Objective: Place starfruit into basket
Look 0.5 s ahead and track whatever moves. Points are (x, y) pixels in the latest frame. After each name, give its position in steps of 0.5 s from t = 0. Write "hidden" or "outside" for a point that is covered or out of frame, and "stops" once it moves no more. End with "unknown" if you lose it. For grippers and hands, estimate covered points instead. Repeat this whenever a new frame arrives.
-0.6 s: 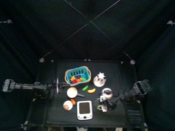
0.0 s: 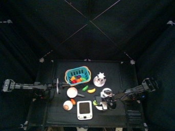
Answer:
green starfruit: (95, 103) (87, 86)
robot's right gripper: (97, 102) (89, 85)

